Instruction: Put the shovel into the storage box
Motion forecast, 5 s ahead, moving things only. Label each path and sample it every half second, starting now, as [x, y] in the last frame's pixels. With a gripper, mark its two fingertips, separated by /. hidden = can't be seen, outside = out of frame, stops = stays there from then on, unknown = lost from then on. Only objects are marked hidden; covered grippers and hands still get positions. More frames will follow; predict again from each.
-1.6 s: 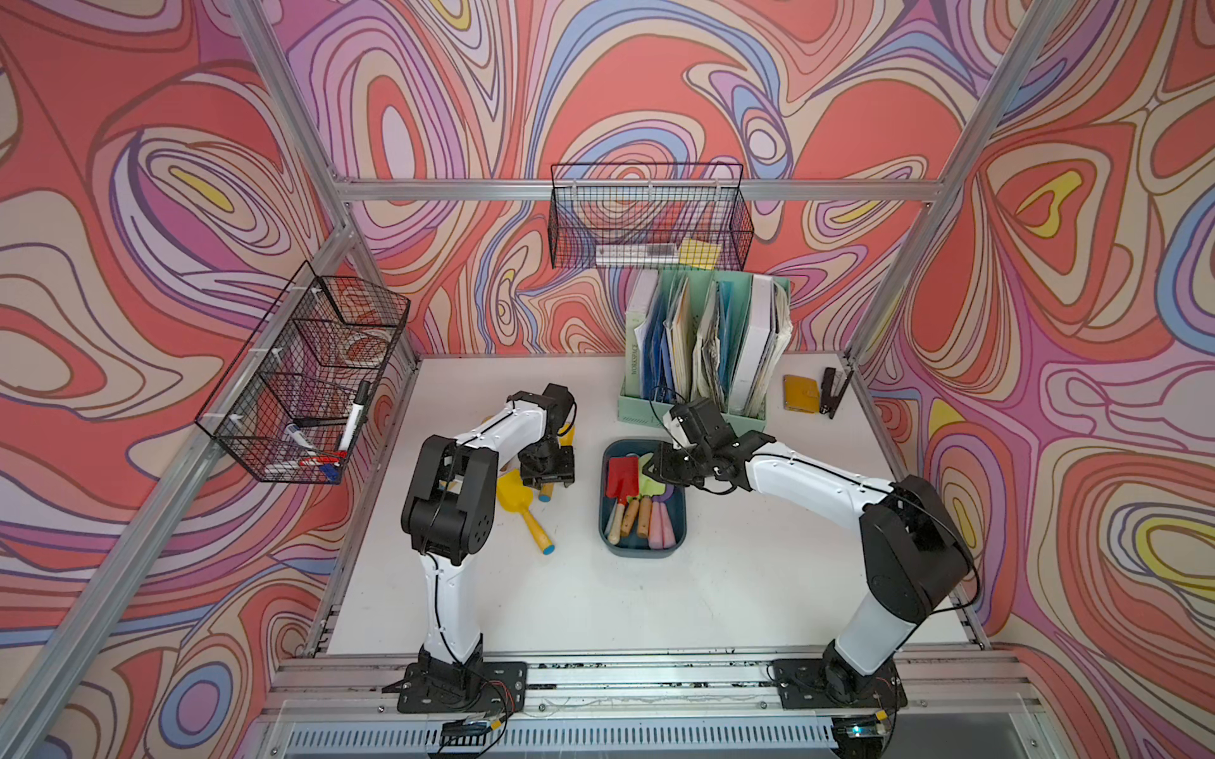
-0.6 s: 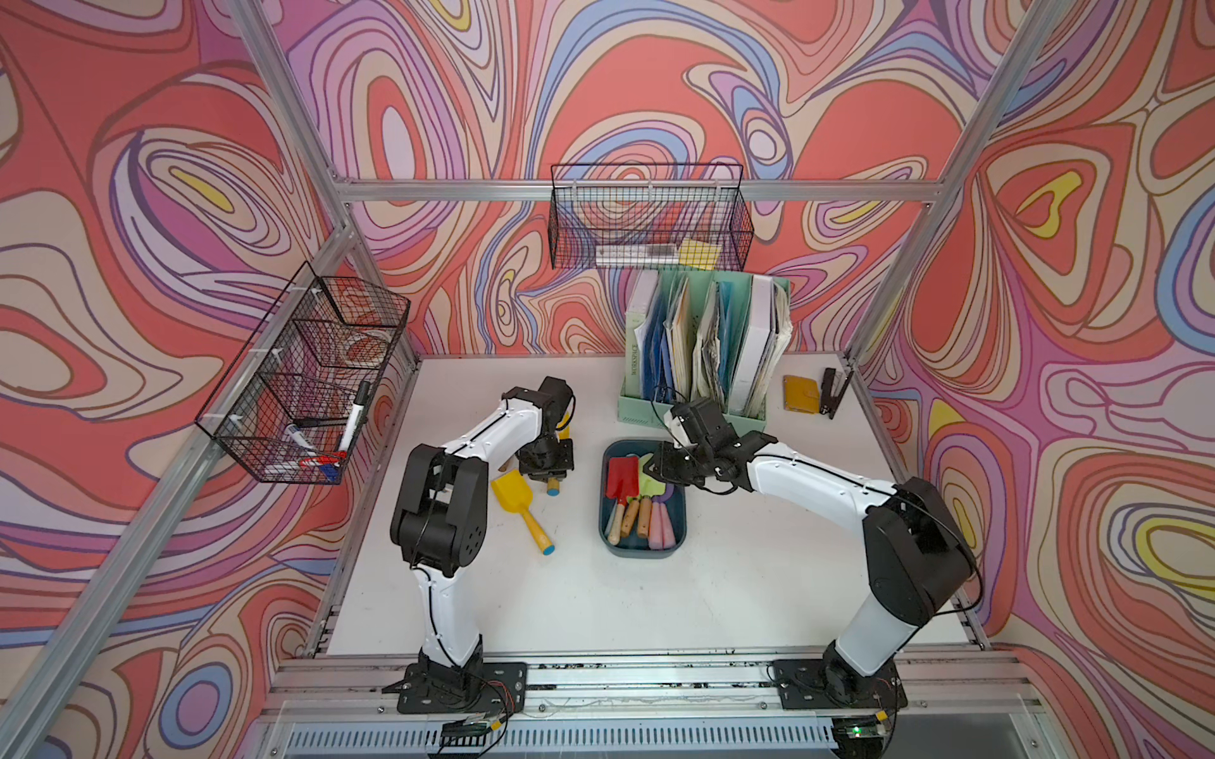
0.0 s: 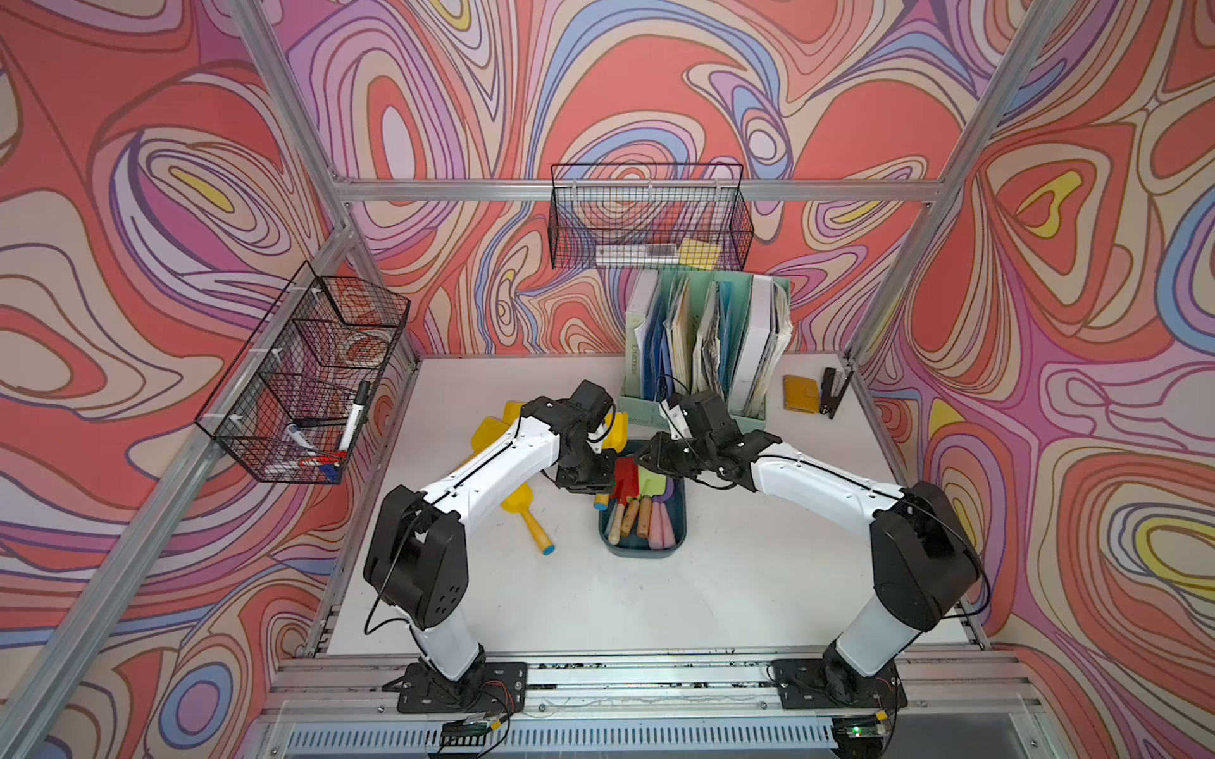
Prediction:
yellow shovel with blue tip: [609, 457] [617, 467] [623, 474] [625, 474] [625, 474] [626, 477] [631, 484] stops
robot's left gripper: [599, 491]/[611, 491] [610, 502]/[622, 502] [613, 505]/[625, 504] [614, 506]/[626, 505] [605, 505]/[638, 503] [599, 495]/[647, 494] [592, 499]/[641, 498] [584, 504]/[633, 501] [581, 503]/[630, 499] [572, 513]/[622, 507] [552, 546]/[602, 534]
robot's right gripper: [635, 459]/[643, 461] [634, 452]/[642, 455] [632, 446]/[639, 448] [633, 451]/[636, 453] [635, 453]/[637, 454] [638, 458]/[639, 458] [645, 471]/[645, 472] [648, 476]/[649, 476] [647, 479]/[648, 480] [643, 481]/[653, 484] [647, 480]/[659, 483]

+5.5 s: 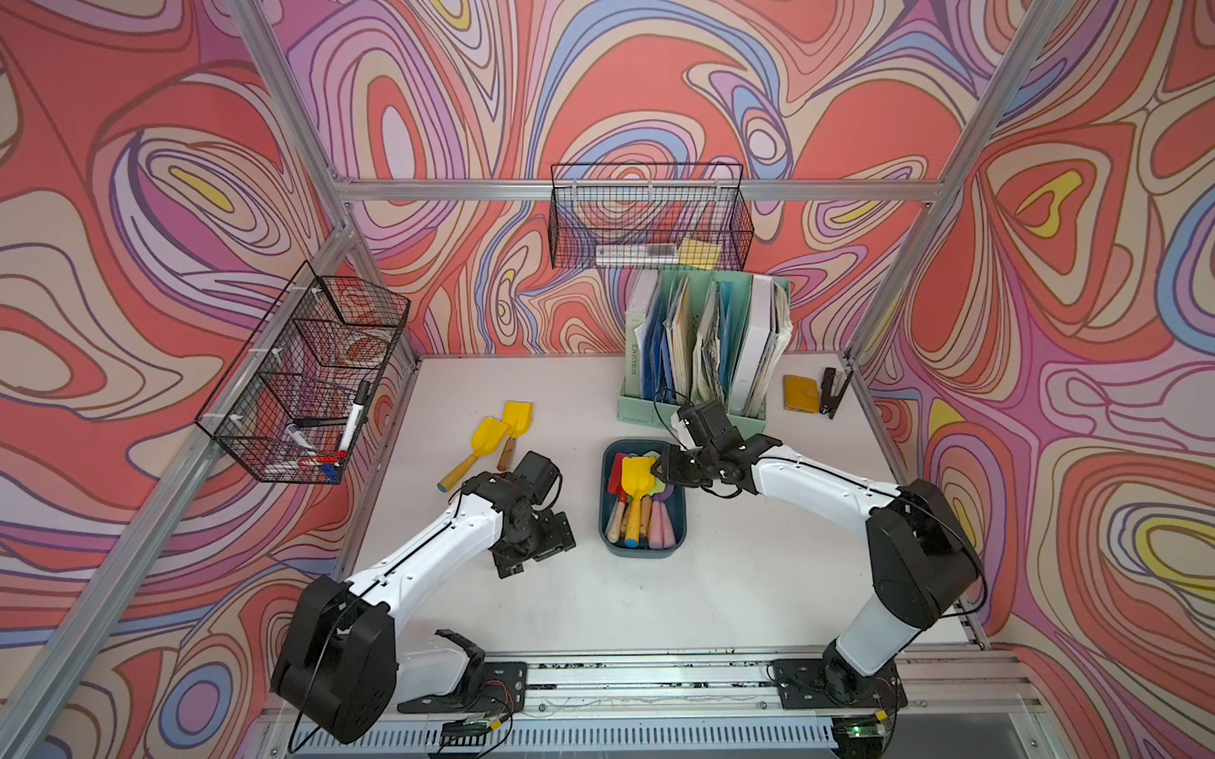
yellow shovel with blue tip: [520, 507] [520, 507] [523, 506] [532, 502] [551, 495] [587, 491] [616, 487] [618, 485] [621, 484] [626, 484] [641, 484]
robot's left gripper: [522, 568]/[567, 548] [525, 564]/[559, 545] [535, 549]/[552, 539] [539, 544]/[550, 537] [560, 531]/[572, 526] [593, 528]/[606, 525] [607, 527]/[620, 526] [610, 525]/[623, 524] [609, 527]/[623, 526] [594, 522]/[641, 519] [595, 513]/[644, 510]
robot's right gripper: [653, 471]/[664, 473] [657, 470]/[662, 470] [658, 470]/[662, 471] [658, 470]/[662, 471] [652, 469]/[658, 470] [631, 457]/[639, 459] [623, 456]/[632, 459] [624, 460]/[631, 462] [627, 464]/[628, 464] [632, 466]/[633, 466] [659, 467]/[661, 467]

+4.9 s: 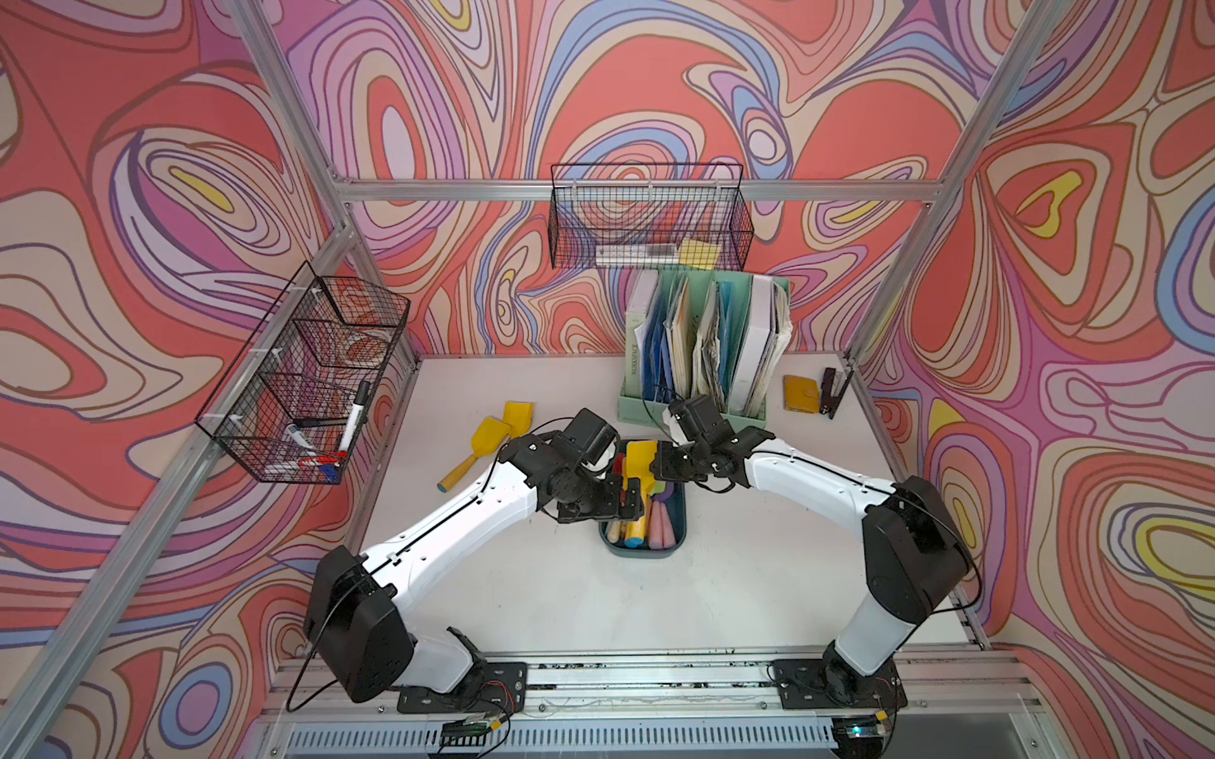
robot's left gripper: [593, 515]/[643, 512] [595, 511]/[644, 509] [595, 512]/[644, 510] [596, 513]/[644, 510] [594, 513]/[643, 510] [562, 496]/[612, 488] [505, 487]/[549, 473] [496, 455]/[534, 446] [494, 461]/[528, 455] [496, 460]/[522, 456] [502, 464]/[514, 462]
robot's right gripper: [653, 468]/[654, 468] [664, 469]/[665, 469] [662, 478]/[663, 478] [662, 480]/[665, 480] [658, 477]/[670, 479] [668, 467]/[682, 469] [674, 456]/[686, 457] stops

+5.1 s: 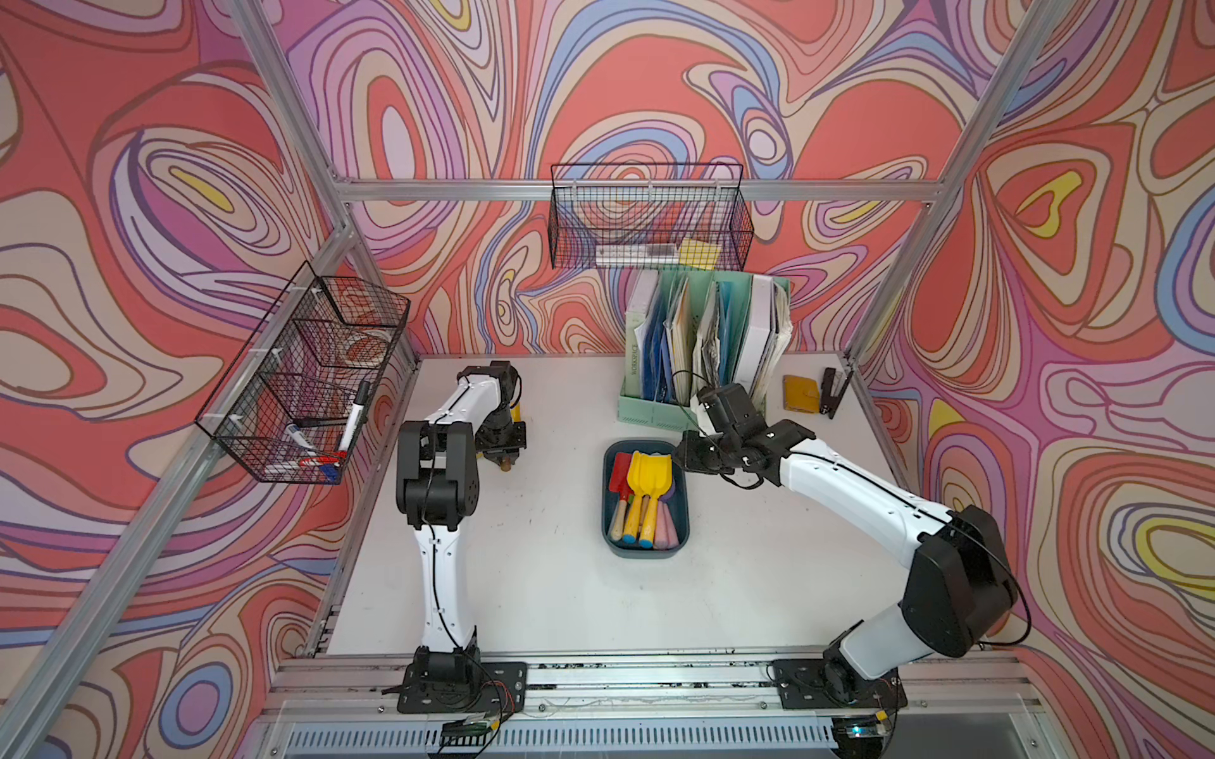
yellow shovel with wooden handle: [513, 431] [535, 416] [579, 431] [623, 446] [624, 451] [625, 454] [625, 455] [625, 464] [638, 474] [645, 481] [647, 486]
robot's left gripper: [503, 464]/[513, 462] [529, 453]/[540, 451] [568, 458]/[579, 457] [606, 492]/[618, 492] [607, 495]/[619, 495] [610, 499]/[622, 499] [602, 496]/[638, 497] [596, 488]/[644, 490] stops
robot's right gripper: [674, 456]/[682, 457] [675, 455]/[682, 456] [664, 448]/[672, 449] [634, 447]/[643, 448] [634, 443]/[643, 445] [631, 444]/[636, 445] [633, 444]/[634, 444] [636, 452]/[637, 453] [653, 468]/[655, 468] [655, 470]/[657, 470] [659, 477]/[660, 477]

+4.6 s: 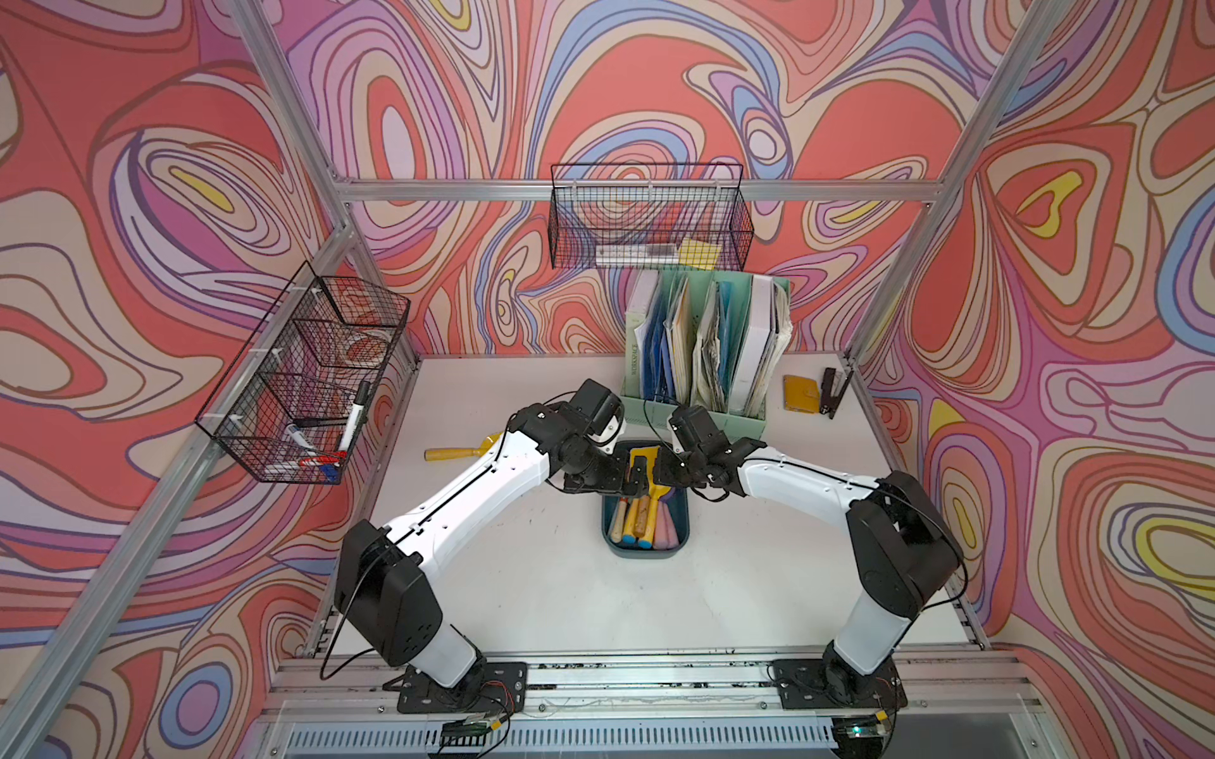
robot's left gripper: [600, 488]/[647, 490] [601, 488]/[648, 490] [601, 488]/[648, 490] [577, 481]/[626, 481] [512, 464]/[561, 455] [489, 461]/[536, 452] [475, 444]/[516, 438] [458, 429]/[501, 433] [447, 443]/[486, 458] [446, 436]/[479, 456] [443, 447]/[475, 465]

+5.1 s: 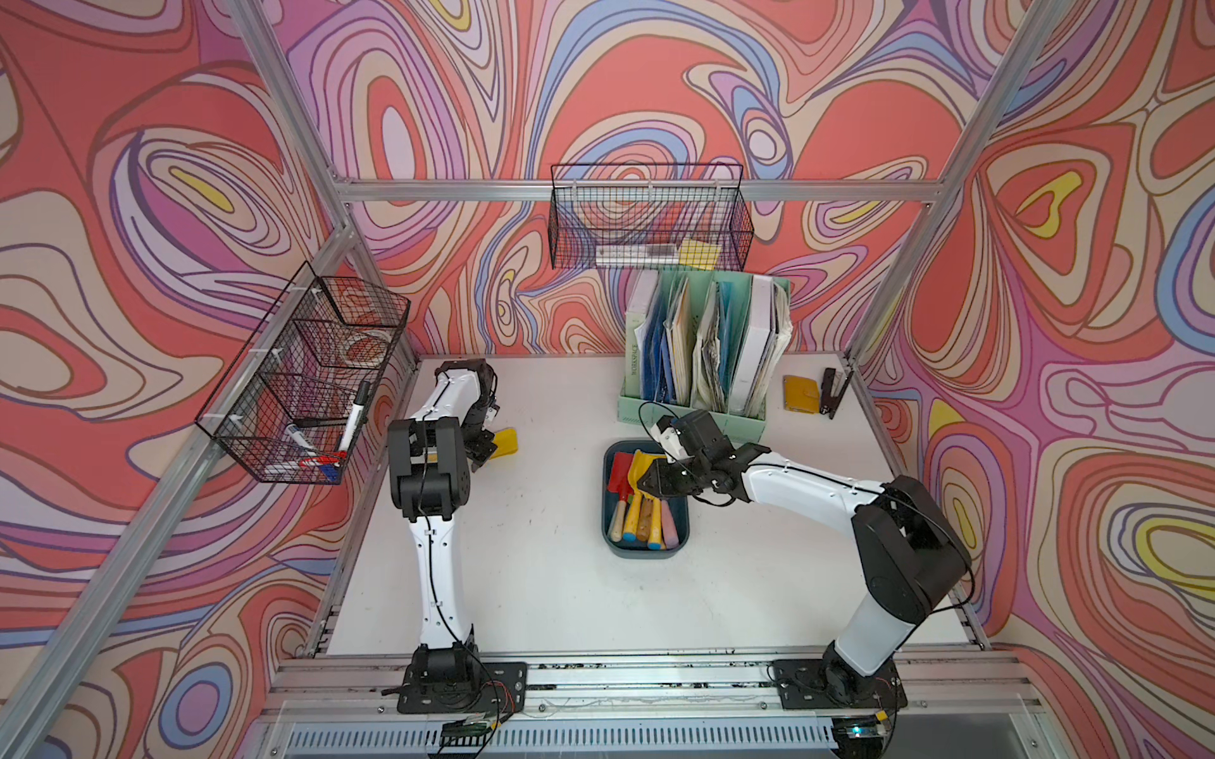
yellow shovel with blue tip: [478, 448] [482, 444] [482, 442] [505, 432] [547, 420] [579, 423] [610, 425] [614, 425] stops
robot's left gripper: [443, 452]/[475, 470] [444, 455]/[474, 472] [454, 467]/[467, 474] [471, 465]/[479, 468] [532, 432]/[540, 438] [572, 442]/[582, 447] [590, 454]/[601, 458] [595, 457]/[606, 461] stops
robot's right gripper: [639, 485]/[646, 485] [640, 485]/[647, 486] [642, 487]/[649, 487] [643, 483]/[649, 483] [646, 473]/[652, 473] [642, 440]/[647, 442] [626, 424]/[631, 426] stops

